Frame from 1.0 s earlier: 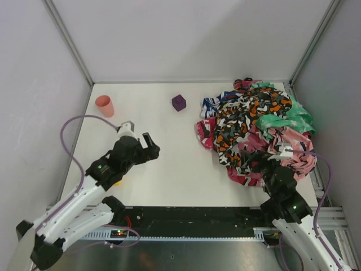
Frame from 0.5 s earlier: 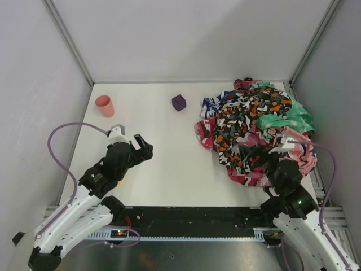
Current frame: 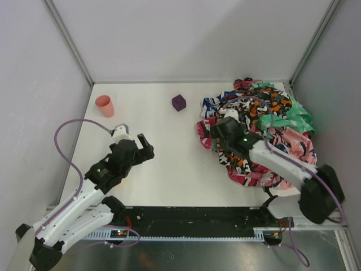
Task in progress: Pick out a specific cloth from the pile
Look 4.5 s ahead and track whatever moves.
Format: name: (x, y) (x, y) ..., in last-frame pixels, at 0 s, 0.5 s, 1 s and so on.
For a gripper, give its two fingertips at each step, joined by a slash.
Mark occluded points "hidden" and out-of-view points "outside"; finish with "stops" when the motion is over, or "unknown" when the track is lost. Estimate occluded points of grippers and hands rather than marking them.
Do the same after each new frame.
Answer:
red cloth: hidden hidden hidden (226, 137) (226, 137) (227, 136) (221, 144) (179, 143) (170, 150) (171, 152)
pink camouflage cloth: (243, 151) (242, 151) (247, 145) (259, 131) (258, 141) (258, 141) (256, 142) (248, 140) stops
orange and black camouflage cloth: (245, 120) (248, 118) (259, 115) (282, 110) (278, 112) (278, 112) (278, 112) (277, 116) stops
green and white cloth: (288, 116) (287, 116) (281, 109) (266, 93) (265, 100) (265, 100) (263, 98) (282, 106) stops
blue and white patterned cloth: (222, 104) (222, 103) (224, 102) (227, 101) (227, 101) (229, 100) (228, 101) (223, 100) stops
light pink and navy patterned cloth: (293, 151) (293, 151) (289, 155) (281, 168) (286, 165) (286, 165) (286, 165) (290, 163) stops
left gripper: (140, 135)/(152, 148) (140, 135)/(151, 148) (143, 134)/(152, 148) (148, 134)/(153, 148) (189, 113)/(194, 132) (225, 108)/(228, 128) (208, 127)/(209, 133) (168, 127)/(170, 130) (163, 128)/(166, 135) (173, 124)/(178, 142)
right gripper: (212, 130)/(215, 148) (206, 124)/(212, 140) (232, 120)/(236, 129) (291, 120)/(293, 125) (280, 133)/(283, 139) (279, 133)/(283, 139) (274, 127)/(277, 136) (264, 119)/(267, 134) (259, 118)/(263, 136) (258, 123)/(263, 139)

